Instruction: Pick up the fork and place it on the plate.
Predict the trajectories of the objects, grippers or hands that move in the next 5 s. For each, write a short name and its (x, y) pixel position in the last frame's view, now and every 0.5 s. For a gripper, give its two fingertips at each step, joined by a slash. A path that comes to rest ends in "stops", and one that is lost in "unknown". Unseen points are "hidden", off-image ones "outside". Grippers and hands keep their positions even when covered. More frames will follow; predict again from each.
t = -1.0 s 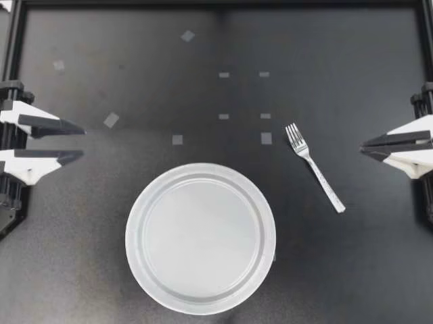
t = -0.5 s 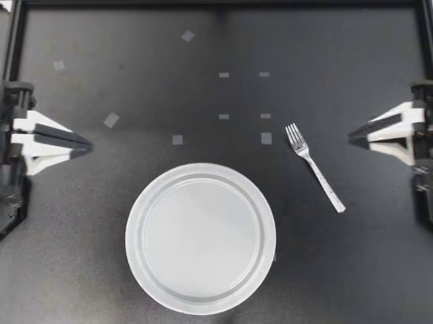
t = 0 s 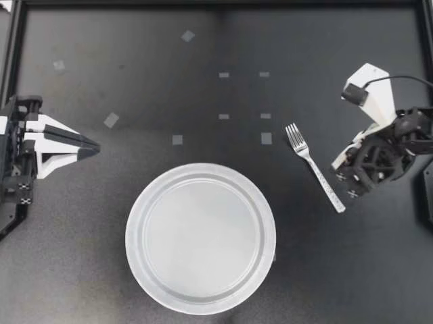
silver fork: (314, 166) (314, 166) (314, 166) (314, 166) (315, 166) (314, 164) (264, 141) (208, 120) (173, 108) (169, 110) (167, 117)
robot's left gripper: (96, 148)/(96, 149) (103, 140)/(103, 165) (106, 153)/(103, 179) (105, 158)/(102, 184) (100, 158)/(97, 184) (98, 159)/(95, 185) (100, 147)/(96, 173) (161, 137)/(159, 170) (176, 135)/(175, 170) (182, 151)/(181, 167) (179, 156)/(179, 161)
robot's right gripper: (329, 174)/(336, 168) (313, 175)/(328, 166) (305, 167)/(321, 158) (307, 169)/(323, 161) (308, 173)/(325, 164) (314, 168)/(315, 168) (238, 78)/(239, 77) (189, 110)/(189, 109) (175, 113)/(175, 112) (173, 114)/(173, 113) (174, 117)/(174, 116)

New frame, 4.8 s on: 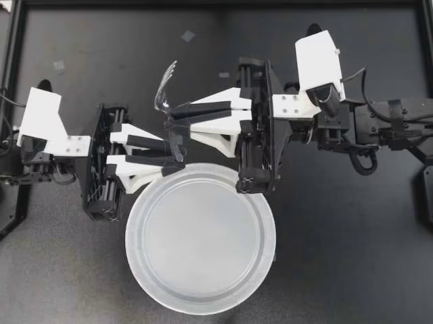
silver fork: (168, 111) (165, 127) (155, 156) (130, 223) (141, 233) (145, 234) (143, 236) (140, 239) stops
robot's left gripper: (180, 155)/(180, 161) (172, 155)/(172, 160) (105, 198)/(105, 203) (79, 248)/(79, 252) (90, 253)/(90, 258) (95, 255)/(96, 259) (91, 238)/(97, 278) (98, 241)/(102, 280) (148, 186)/(144, 214) (100, 166)/(98, 185) (78, 177)/(77, 193)
robot's right gripper: (174, 116)/(174, 115) (173, 146)/(179, 100) (219, 140)/(228, 89) (232, 115)/(246, 70) (241, 119)/(254, 76) (240, 118)/(253, 77) (240, 117)/(253, 76) (240, 117)/(253, 77) (267, 109)/(269, 90) (328, 134)/(329, 127) (368, 159)/(369, 153)

